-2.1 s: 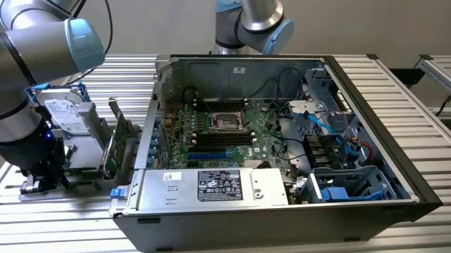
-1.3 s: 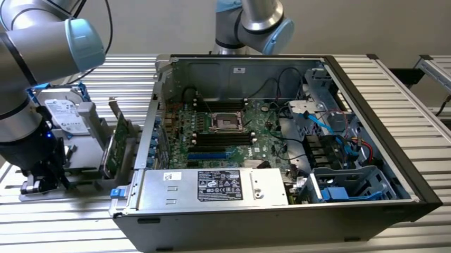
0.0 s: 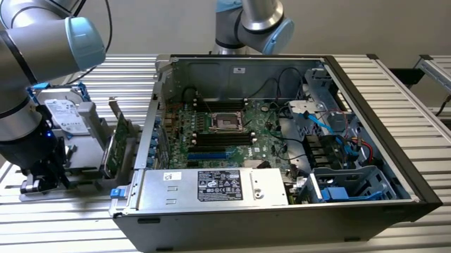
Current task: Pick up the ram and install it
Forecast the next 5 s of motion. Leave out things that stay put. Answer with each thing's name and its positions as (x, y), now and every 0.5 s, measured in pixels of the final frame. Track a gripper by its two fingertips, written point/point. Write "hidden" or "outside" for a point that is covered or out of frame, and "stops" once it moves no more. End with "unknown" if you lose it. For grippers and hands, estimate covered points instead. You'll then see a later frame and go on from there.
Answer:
green RAM stick: (61, 185) (58, 183) (56, 180) (52, 176) (49, 171) (50, 165) (51, 158) (52, 153) (56, 148) (61, 144) (69, 141)
gripper: (64, 186)/(64, 188) (63, 185)/(62, 186) (61, 182)/(60, 184) (57, 178)/(56, 180) (55, 173)/(54, 175) (56, 166)/(55, 167) (56, 159)/(55, 160) (57, 152)/(56, 154) (62, 148)/(61, 149) (69, 145)/(68, 146) (76, 141)/(75, 143)

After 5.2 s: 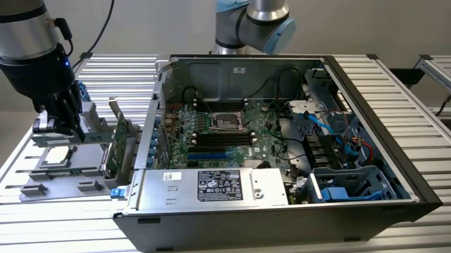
green RAM stick: (72, 139) (77, 132) (83, 124) (89, 117) (99, 113) (108, 109) (118, 105) (129, 104) (138, 102) (147, 99) (156, 96)
gripper: (79, 139)/(78, 141) (83, 132)/(83, 133) (89, 124)/(88, 126) (95, 117)/(95, 119) (104, 112)/(104, 113) (115, 108)/(114, 110) (125, 106)/(125, 107) (135, 104)/(135, 105) (144, 101)/(144, 103) (153, 99)/(153, 100) (163, 96)/(163, 97)

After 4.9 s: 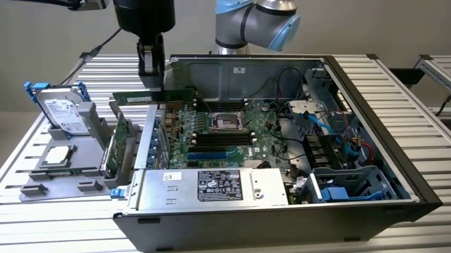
green RAM stick: (154, 97) (167, 94) (179, 91) (192, 89) (204, 87) (214, 88) (220, 90) (223, 93) (225, 95) (226, 96) (227, 97)
gripper: (161, 96)/(161, 98) (172, 93)/(172, 95) (184, 91)/(185, 92) (196, 88)/(196, 90) (208, 87)/(208, 88) (218, 88)/(219, 89) (225, 90)/(225, 91) (227, 92)/(227, 93) (228, 94)/(228, 95) (229, 95)/(229, 97) (230, 97)/(231, 99)

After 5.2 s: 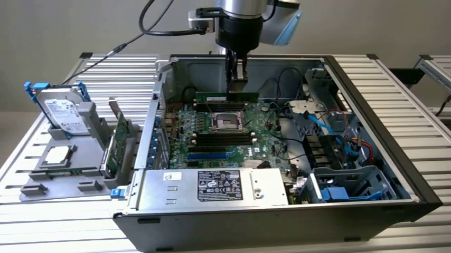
green RAM stick: (228, 98) (228, 98) (228, 98) (228, 98) (226, 100) (224, 103) (223, 106) (224, 110) (224, 113) (224, 117) (224, 121)
gripper: (230, 97)/(231, 99) (230, 98)/(231, 99) (230, 98)/(231, 99) (230, 98)/(231, 99) (229, 100)/(229, 101) (227, 103)/(227, 104) (226, 106)/(227, 107) (226, 109)/(226, 111) (226, 113)/(226, 115) (226, 118)/(226, 119) (226, 121)/(226, 122)

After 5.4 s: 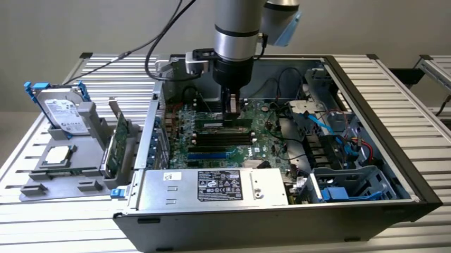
green RAM stick: (223, 124) (223, 127) (224, 130) (224, 132) (224, 133) stops
gripper: (226, 123)/(227, 125) (227, 126)/(227, 128) (226, 129)/(227, 131) (226, 131)/(227, 133) (227, 132)/(227, 133) (227, 133)/(227, 134) stops

